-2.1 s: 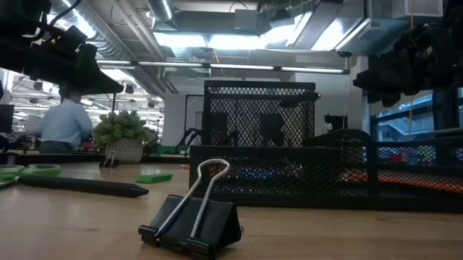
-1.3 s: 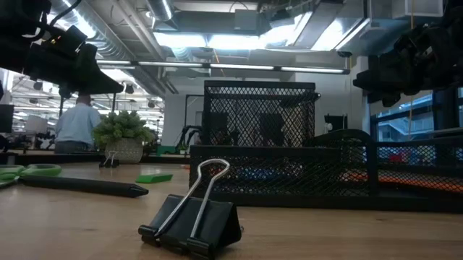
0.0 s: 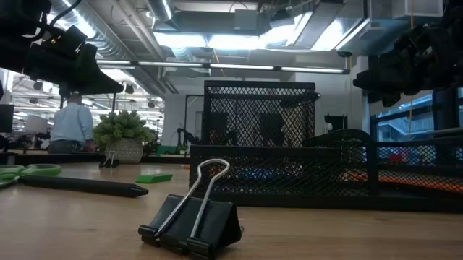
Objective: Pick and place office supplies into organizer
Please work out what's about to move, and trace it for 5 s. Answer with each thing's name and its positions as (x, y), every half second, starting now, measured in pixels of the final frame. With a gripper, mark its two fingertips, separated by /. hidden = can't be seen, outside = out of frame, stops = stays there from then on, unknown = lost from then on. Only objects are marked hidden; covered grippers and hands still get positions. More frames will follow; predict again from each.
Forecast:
robot's right gripper: (357, 83)/(353, 88) (357, 83)/(353, 88) (357, 83)/(353, 88) (357, 83)/(353, 88) (357, 83)/(353, 88) (357, 83)/(353, 88) (362, 63)/(357, 68) (374, 25)/(364, 31) (404, 0)/(387, 14) (395, 11)/(383, 28) (383, 32)/(373, 48)

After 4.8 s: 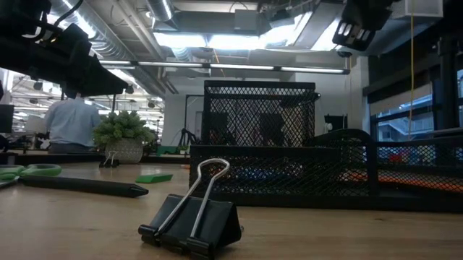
robot's right gripper: (379, 19)/(369, 36) (425, 38)/(409, 56) outside outside outside outside outside outside outside outside outside

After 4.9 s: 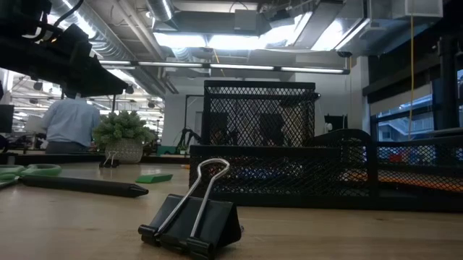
black binder clip: hidden (440, 74) (354, 60) (302, 98) (291, 129) (292, 130) (291, 146) (293, 178) (300, 181) stops
black mesh desk organizer: (318, 152) (318, 152) (318, 152) (318, 152) (319, 152) (320, 152) (320, 152) (320, 152) (328, 151) stops
robot's right gripper: outside (458, 91)/(458, 91) (345, 67)/(345, 67) (310, 129)/(310, 129) (307, 151)/(307, 151) (307, 151)/(307, 151) (308, 149)/(306, 151) (316, 149)/(311, 152) (339, 83)/(331, 90) (371, 63)/(373, 67) (375, 68)/(377, 71)

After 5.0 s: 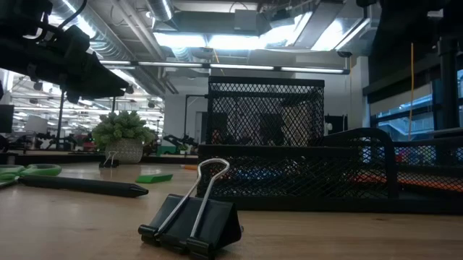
orange pencil: (405, 180) (405, 180) (405, 180) (405, 180) (405, 180) (405, 180) (405, 180) (405, 180) (405, 180) (402, 179) (374, 177)
robot's left gripper: (125, 94)/(128, 87) (125, 94)/(128, 87) (126, 94)/(128, 87) (126, 94)/(128, 87) (126, 94)/(128, 87) (126, 94)/(128, 87) (126, 94)/(128, 86) (126, 94)/(128, 86) (126, 94)/(128, 87) (126, 94)/(128, 86) (136, 101)/(135, 93)
robot's right gripper: (375, 68)/(377, 71) (408, 108)/(412, 109) (438, 143)/(441, 142) (435, 143)/(442, 143) (452, 143)/(460, 141) (448, 168)/(455, 166) (459, 192)/outside outside outside outside (426, 205)/(426, 205)

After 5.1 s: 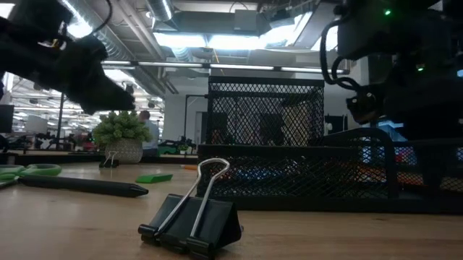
orange pencil: (367, 176) (340, 174) (328, 173) (327, 173) (327, 173) (326, 173) (326, 173) (326, 173) (326, 173) (317, 165) (296, 118)
robot's left gripper: (136, 111)/(136, 104) (182, 106)/(183, 103) (244, 126)/(245, 127) (267, 145)/(266, 150) (271, 153)/(268, 160) (272, 154)/(270, 159) (270, 156)/(268, 161) (271, 158)/(270, 160) (270, 159)/(269, 160) (264, 159)/(264, 160) (246, 110)/(246, 111)
robot's right gripper: (420, 204)/(420, 204) (395, 200)/(395, 200) (389, 199)/(389, 199) (387, 198)/(387, 198) (385, 198)/(385, 198) (384, 198)/(384, 198) (383, 198)/(383, 198) (383, 198)/(383, 198) (382, 198)/(382, 198) (345, 146)/(346, 144) (363, 118)/(368, 116)

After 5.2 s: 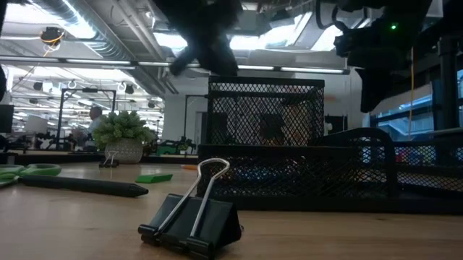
orange pencil: (286, 91) (253, 51) (242, 35) (238, 52) (244, 85) (249, 99) (250, 106) stops
robot's left gripper: (236, 77)/(236, 78) (204, 30)/(202, 32) outside (198, 12)/(196, 14) (206, 40)/(204, 42) (212, 50)/(210, 52) (215, 61)/(213, 63) (224, 52)/(217, 60) (233, 41)/(220, 57) (234, 39)/(217, 60) (228, 46)/(211, 66)
robot's right gripper: (362, 119)/(366, 117) (361, 118)/(366, 117) (360, 118)/(365, 117) (350, 116)/(356, 116) (349, 115)/(355, 115) (348, 115)/(354, 115) stops

